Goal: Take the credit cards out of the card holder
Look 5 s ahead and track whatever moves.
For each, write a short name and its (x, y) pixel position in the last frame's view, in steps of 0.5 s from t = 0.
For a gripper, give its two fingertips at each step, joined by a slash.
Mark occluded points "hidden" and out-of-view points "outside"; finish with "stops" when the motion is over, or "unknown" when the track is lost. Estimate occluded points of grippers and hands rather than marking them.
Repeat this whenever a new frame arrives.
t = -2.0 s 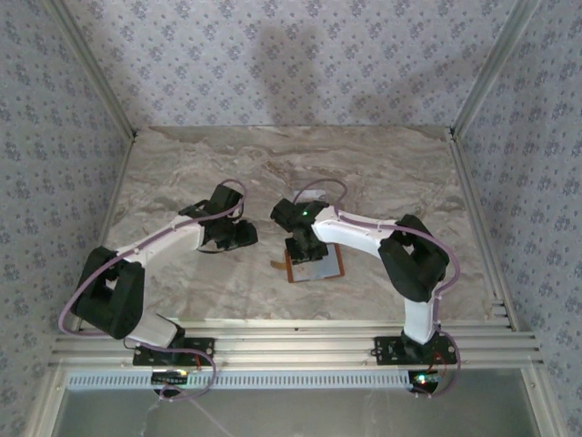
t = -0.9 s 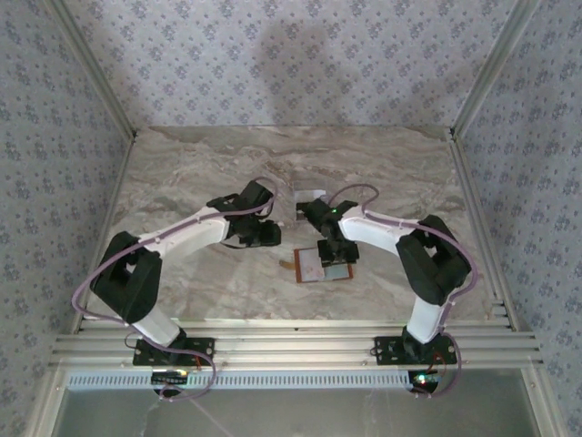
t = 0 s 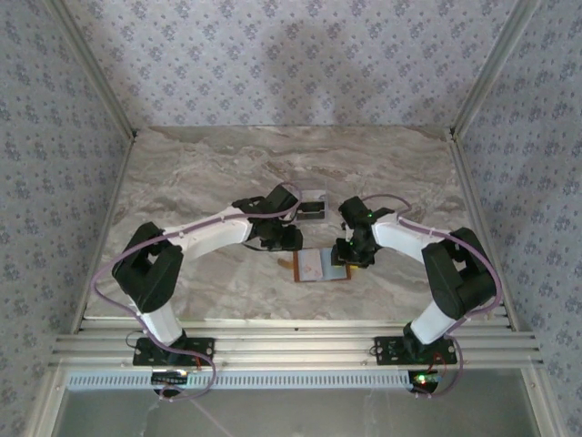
brown card holder: (322, 264) (301, 264) stops
pale pink credit card: (310, 265) (289, 264) (288, 264) (287, 264) (287, 264) (287, 264) (287, 264) (290, 264) stops
robot's left gripper: (287, 247)/(298, 247) (281, 258)/(291, 257) (272, 260)/(281, 258) (272, 260)/(279, 259) (272, 260)/(278, 259) (272, 261)/(278, 259) (272, 261)/(278, 259) (272, 261)/(278, 259) (270, 262)/(277, 261) (276, 259)/(282, 258) (279, 265)/(284, 265)
robot's right gripper: (336, 264)/(349, 266) (320, 267)/(330, 267) (319, 263)/(329, 263) (310, 250)/(318, 251) (292, 264)/(299, 265) (291, 263)/(298, 264) (289, 263)/(296, 263) (287, 261)/(293, 262) (294, 261)/(300, 261) (299, 251)/(306, 252) (298, 253)/(305, 255)

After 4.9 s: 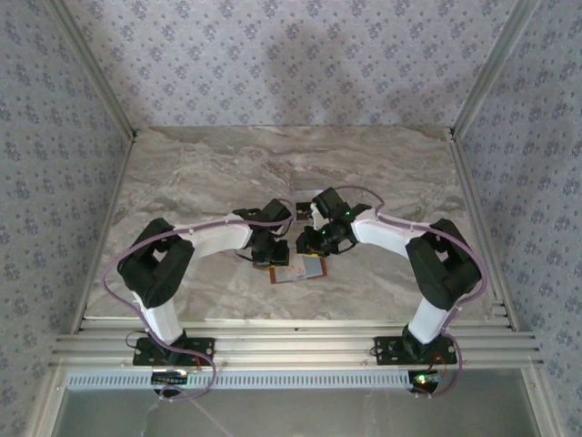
pale pink credit card: (295, 263) (295, 263) (295, 262) (298, 260) (312, 253) (324, 232) (322, 213) (317, 194) (313, 186) stops
robot's left gripper: (279, 265)/(284, 265) (279, 265)/(283, 265) (278, 265)/(283, 265) (278, 265)/(282, 265) (275, 264)/(280, 264) (268, 250)/(274, 250) (264, 257)/(270, 256) (266, 261)/(272, 261) (269, 259)/(274, 259) (266, 256)/(271, 255) (265, 256)/(270, 255)
robot's right gripper: (299, 252)/(305, 253) (300, 258)/(305, 259) (297, 257)/(300, 258) (305, 255)/(305, 255) (319, 248)/(319, 248) (327, 227)/(328, 227) (329, 201)/(329, 201) (320, 187)/(320, 186) (313, 178)/(313, 178) (311, 183)/(311, 183) (311, 189)/(311, 188)

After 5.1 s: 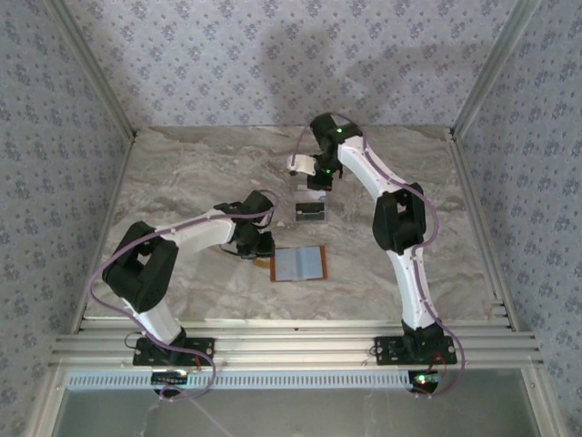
robot's left gripper: (265, 256)/(270, 255) (263, 256)/(269, 256) (262, 256)/(268, 255) (262, 255)/(267, 254) (256, 249)/(262, 248) (241, 237)/(248, 235) (232, 235)/(239, 233) (236, 234)/(242, 231) (238, 233)/(244, 230) stops
robot's right gripper: (310, 188)/(310, 187) (308, 187)/(308, 183) (307, 179)/(307, 171) (307, 179)/(308, 169) (307, 172)/(311, 163) (299, 219)/(304, 217) (275, 261)/(282, 260) (271, 266)/(281, 265) (274, 267)/(285, 266) (286, 267)/(297, 264) (290, 267)/(304, 263)

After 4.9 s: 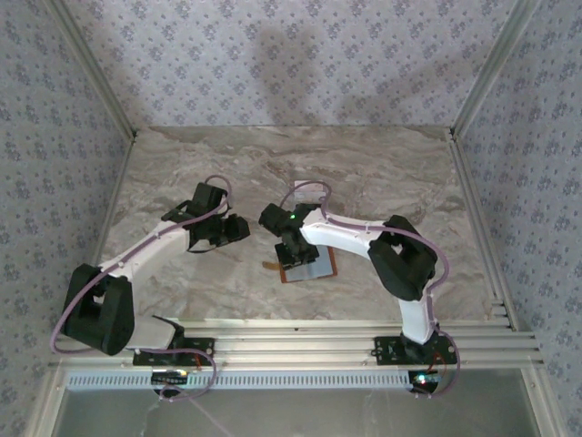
robot's left gripper: (241, 235)/(247, 232) (241, 235)/(247, 233) (242, 236)/(248, 233) (251, 242)/(258, 240) (254, 266)/(264, 264) (260, 266)/(265, 264) (262, 264)/(263, 264) (262, 264)/(263, 264) (262, 264)/(262, 264) (258, 261)/(261, 260) (257, 251)/(266, 250)
robot's right gripper: (290, 265)/(303, 262) (290, 270)/(306, 264) (285, 265)/(300, 260) (278, 266)/(291, 265) (276, 265)/(289, 265) (274, 264)/(285, 264) (275, 264)/(285, 264) (287, 263)/(298, 262) (298, 261)/(312, 257) (316, 263)/(330, 260) (317, 263)/(329, 262)

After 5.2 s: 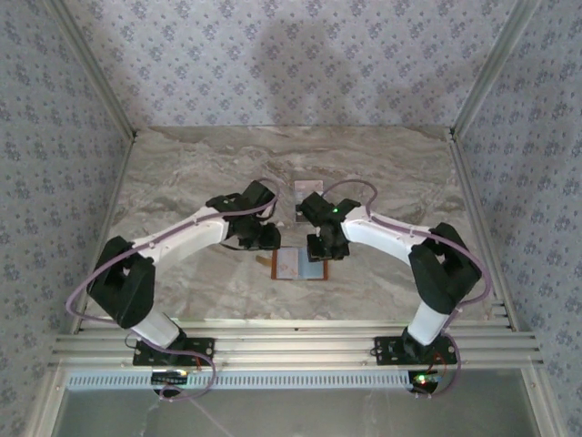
robot's left gripper: (267, 246)/(275, 246) (275, 259)/(281, 259) (276, 262)/(280, 261) (275, 262)/(280, 261) (275, 262)/(279, 262) (274, 263)/(279, 263) (274, 264)/(279, 263) (272, 265)/(276, 264) stops
robot's right gripper: (316, 258)/(328, 258) (307, 259)/(315, 260) (295, 259)/(300, 260) (293, 261)/(298, 262) (291, 261)/(294, 262) (290, 260)/(295, 261) (294, 260)/(299, 260) (298, 251)/(303, 252) (294, 257)/(299, 258) (293, 260)/(298, 261) (292, 261)/(296, 262)

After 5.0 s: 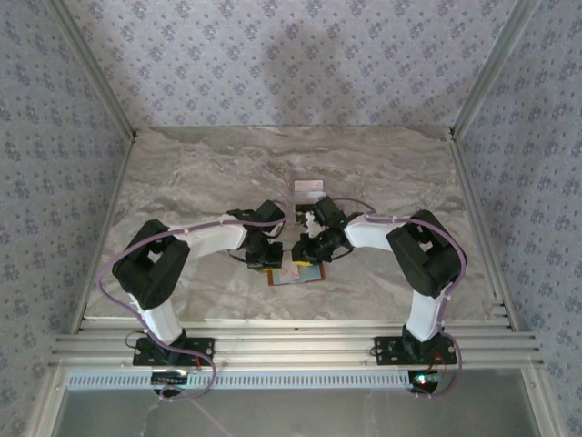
pale pink credit card: (289, 266) (292, 264) (309, 255) (321, 231) (326, 204) (320, 188) (311, 183) stops
robot's left gripper: (274, 268)/(276, 268) (273, 267)/(276, 267) (268, 266)/(270, 266) (263, 257)/(269, 257) (241, 257)/(248, 256) (226, 255)/(234, 252) (224, 257)/(232, 254) (223, 259)/(232, 256) (223, 259)/(232, 256) (222, 259)/(232, 256) (202, 241)/(233, 235)
robot's right gripper: (292, 261)/(296, 262) (298, 258)/(299, 259) (315, 251)/(315, 252) (322, 220)/(323, 220) (327, 201)/(328, 200) (317, 182)/(317, 181) (310, 178)/(310, 178) (310, 183)/(310, 183) (306, 187)/(307, 180) (313, 175)/(314, 164) (337, 186)/(353, 159)

